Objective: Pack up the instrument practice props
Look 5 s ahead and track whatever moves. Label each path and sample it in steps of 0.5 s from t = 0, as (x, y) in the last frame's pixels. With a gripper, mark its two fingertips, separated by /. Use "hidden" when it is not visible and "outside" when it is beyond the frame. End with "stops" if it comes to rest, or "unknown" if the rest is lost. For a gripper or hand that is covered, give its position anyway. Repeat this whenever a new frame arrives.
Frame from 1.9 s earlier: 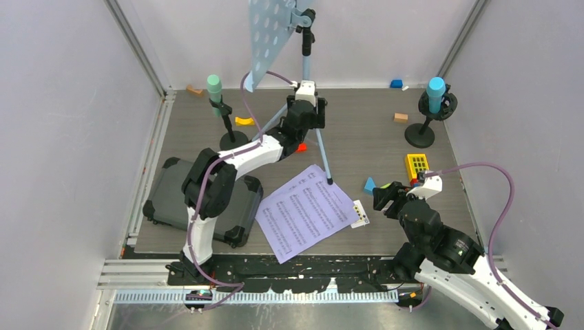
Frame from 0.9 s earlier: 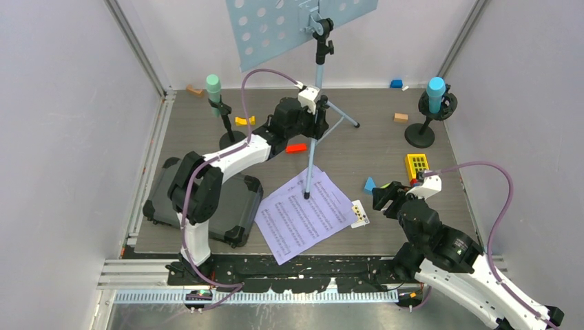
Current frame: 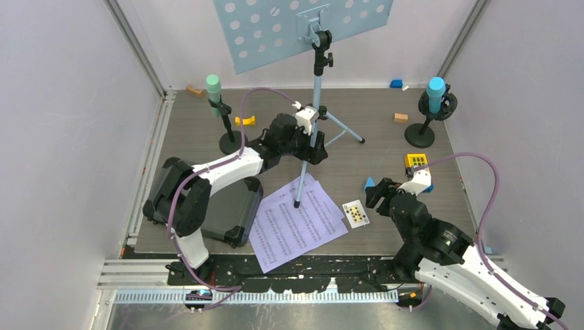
robot's left gripper: (309, 146)/(326, 155) (302, 148)/(320, 156) (297, 157)/(312, 163) (298, 158)/(312, 163) (298, 158)/(313, 163) stops
robot's right gripper: (367, 189)/(386, 193) (351, 172)/(367, 180) (340, 129)/(347, 142) (329, 109)/(329, 122) (328, 106)/(326, 117) (326, 114)/(325, 125) (324, 113)/(323, 123) (322, 115)/(322, 115) (321, 113)/(322, 114) (321, 118)/(323, 116) (322, 123)/(323, 118)

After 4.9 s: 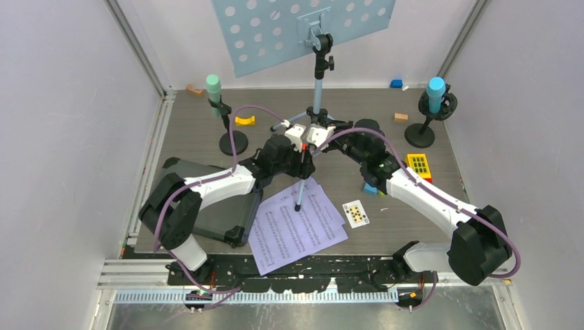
robot's right gripper: (322, 121)/(323, 119) (321, 131)/(335, 108) (337, 113)/(353, 118) (329, 117)/(329, 131) (327, 118)/(325, 131) (325, 119)/(324, 120) (325, 115)/(325, 116) (313, 120)/(315, 118) (318, 125)/(318, 124) (318, 141)/(328, 120) (326, 124)/(342, 122)

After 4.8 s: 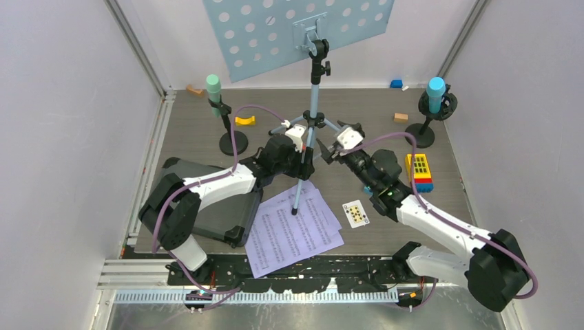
robot's right gripper: (318, 138)/(338, 121) (328, 115)/(336, 126) (331, 122)/(329, 136) (325, 121)/(322, 131) (324, 124)/(324, 124) (321, 118)/(322, 118) (321, 126)/(322, 125) (312, 140)/(320, 127) (316, 103)/(333, 93) (307, 99)/(321, 93) (311, 91)/(320, 88)

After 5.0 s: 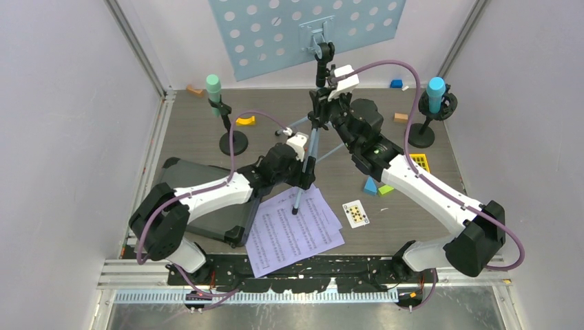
light blue music stand: (315, 90) (314, 89) (315, 87) (324, 80) (332, 75) (342, 71) (348, 74) (345, 74) (338, 75) stops
robot's left gripper: (297, 170)/(314, 178) (298, 175)/(308, 180) (303, 176)/(307, 177) (303, 168)/(306, 170) (308, 163)/(312, 165) (315, 159)/(318, 160) (315, 162)/(319, 164) (321, 143)/(333, 148) (310, 146)/(331, 157) (321, 137)/(342, 152) (330, 140)/(338, 147)
robot's right gripper: (311, 92)/(320, 88) (312, 90)/(318, 87) (313, 88)/(320, 86) (317, 87)/(324, 85) (322, 86)/(329, 84) (331, 82)/(338, 81) (334, 93)/(341, 92) (327, 109)/(334, 107) (322, 112)/(329, 110) (325, 110)/(332, 108) (328, 107)/(335, 106)

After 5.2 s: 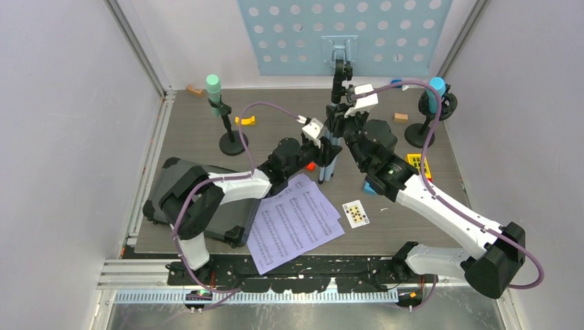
light blue music stand: (340, 73) (338, 68) (329, 87) (325, 113) (328, 127) (325, 136) (319, 140) stops
robot's left gripper: (332, 140)/(341, 147) (328, 140)/(337, 146) (311, 162)/(320, 167) (301, 182)/(310, 186) (303, 186)/(311, 190) (300, 191)/(308, 193) (294, 188)/(303, 188) (288, 188)/(302, 190) (275, 173)/(298, 176) (270, 162)/(295, 166) (235, 151)/(263, 153)
robot's right gripper: (328, 106)/(335, 104) (329, 87)/(336, 85) (321, 102)/(328, 102) (322, 129)/(329, 130) (327, 138)/(334, 140) (324, 146)/(330, 148) (315, 143)/(321, 144) (317, 124)/(334, 127) (336, 124)/(356, 127) (341, 155)/(363, 157) (349, 168)/(373, 170)

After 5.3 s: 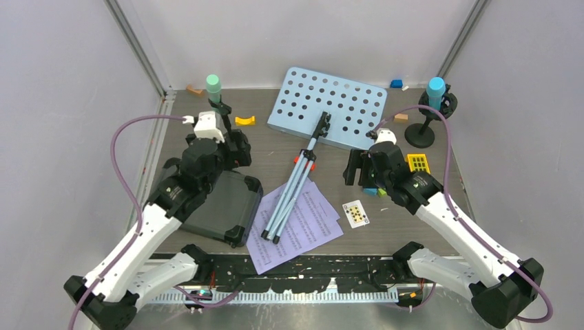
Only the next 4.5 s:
green microphone on black stand: (226, 119) (226, 119) (226, 119) (226, 119) (227, 118) (234, 118) (251, 120) (275, 134) (279, 139) (279, 139)
robot's left gripper: (218, 147)/(248, 144) (208, 127)/(236, 118) (212, 117)/(237, 107) (213, 110)/(234, 101) (214, 109)/(230, 103) (217, 107)/(227, 104) (239, 105)/(250, 104) (269, 121)/(277, 124) (270, 124)/(282, 135) (268, 122)/(283, 138)
robot's right gripper: (346, 174)/(369, 175) (345, 180)/(369, 180) (346, 181)/(369, 182) (346, 184)/(369, 184) (345, 185)/(368, 185) (346, 186)/(369, 185) (347, 186)/(370, 186) (346, 187)/(369, 187) (343, 184)/(365, 184) (340, 182)/(362, 182)

